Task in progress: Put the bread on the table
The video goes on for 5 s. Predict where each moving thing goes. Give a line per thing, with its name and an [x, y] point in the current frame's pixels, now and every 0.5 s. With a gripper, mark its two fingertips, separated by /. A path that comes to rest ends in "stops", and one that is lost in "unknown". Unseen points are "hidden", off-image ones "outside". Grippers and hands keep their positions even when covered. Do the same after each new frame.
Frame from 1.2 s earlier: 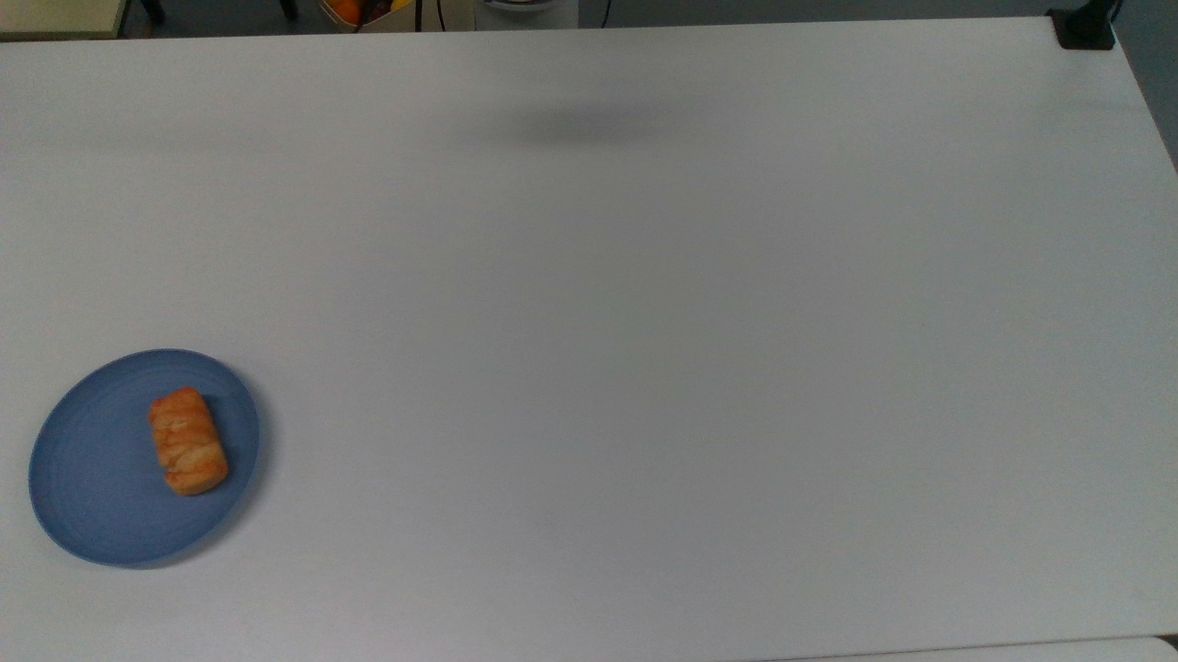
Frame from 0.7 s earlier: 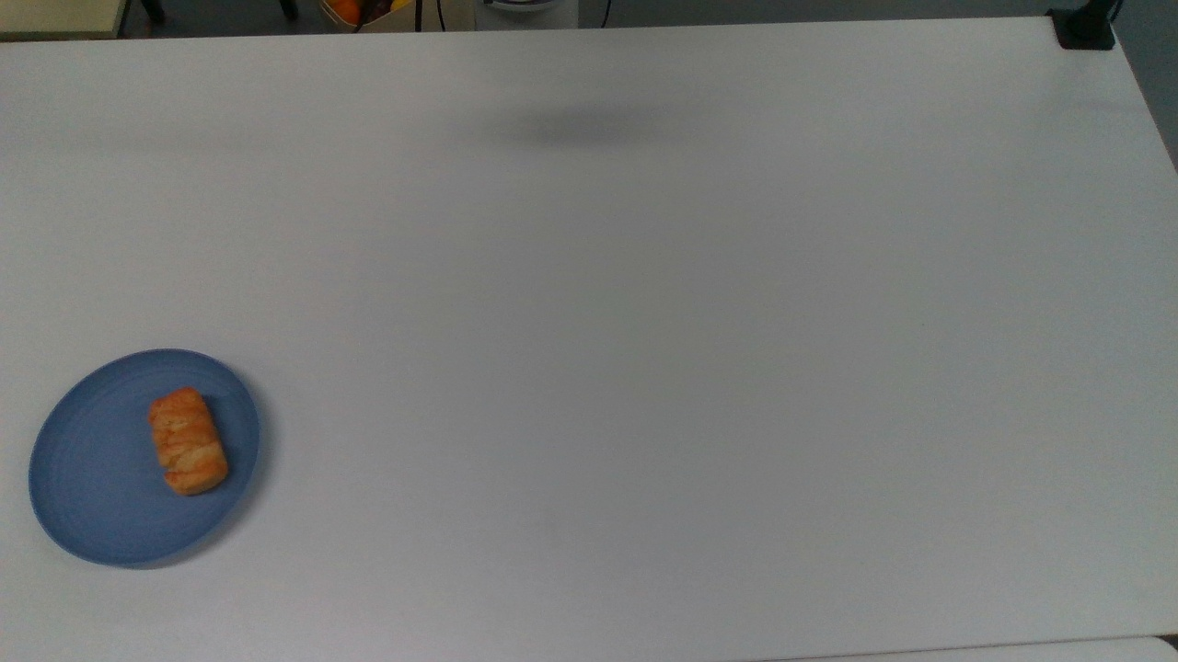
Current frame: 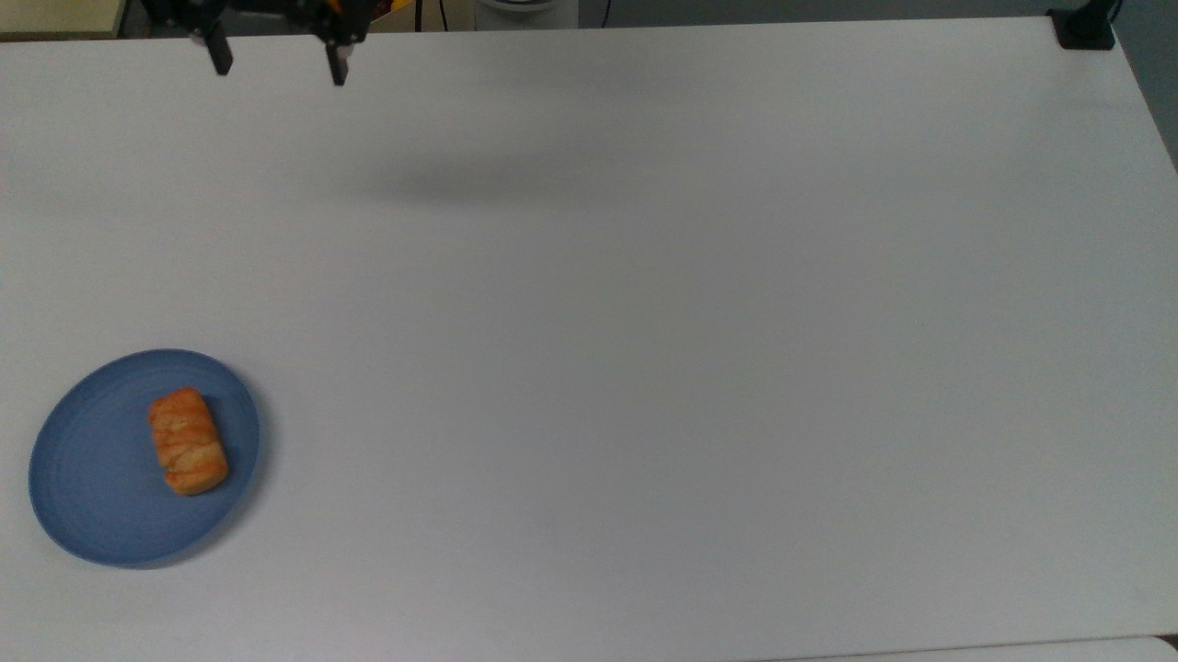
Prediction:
bread: [188, 441] [188, 441] [188, 441] [188, 441] [186, 442] [174, 446] [153, 430] [203, 362] [362, 263] [557, 171] [641, 171]
gripper: [230, 69]/[336, 79] [100, 201]/[209, 215] [76, 321]/[175, 339] [119, 393]/[211, 408] [129, 409]/[211, 423] [146, 425]/[192, 433] [129, 420]/[153, 424] [153, 337]/[179, 340] [353, 239]/[378, 240] [534, 159]/[555, 158] [632, 158]/[652, 156]

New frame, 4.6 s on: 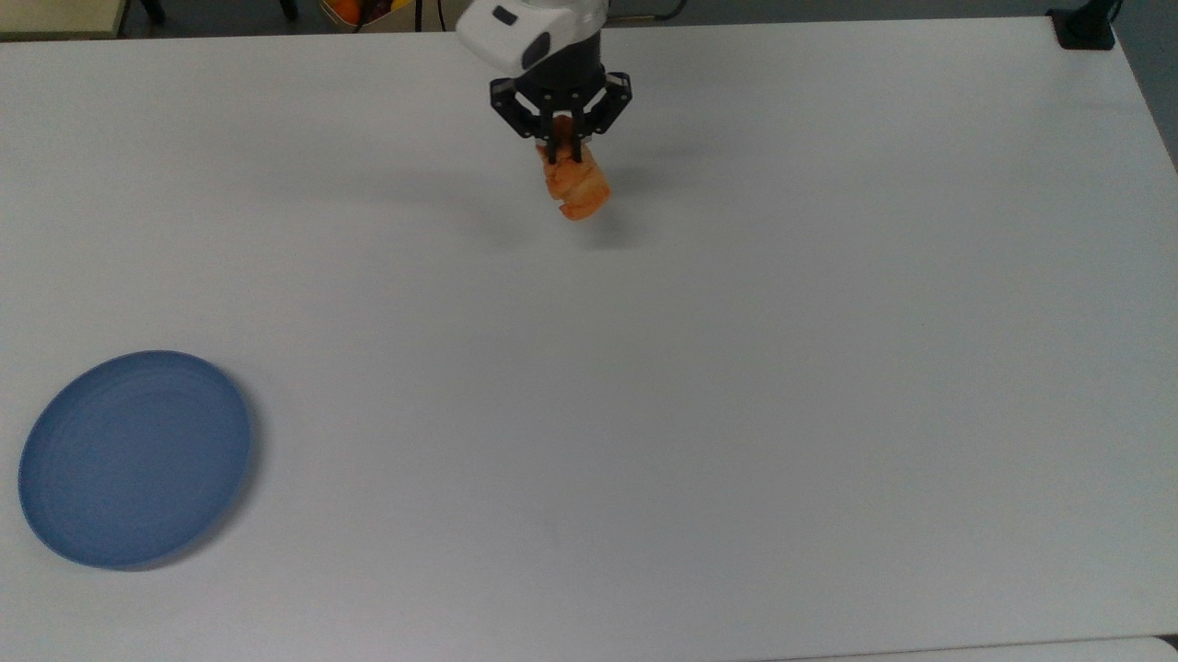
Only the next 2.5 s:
bread: [572, 169] [650, 171] [661, 181] [668, 189] stops
gripper: [552, 158]/[574, 156] [635, 161]/[655, 158] [647, 174]/[691, 169] [641, 150]/[714, 143] [563, 111]/[652, 112] [411, 27]/[511, 31]

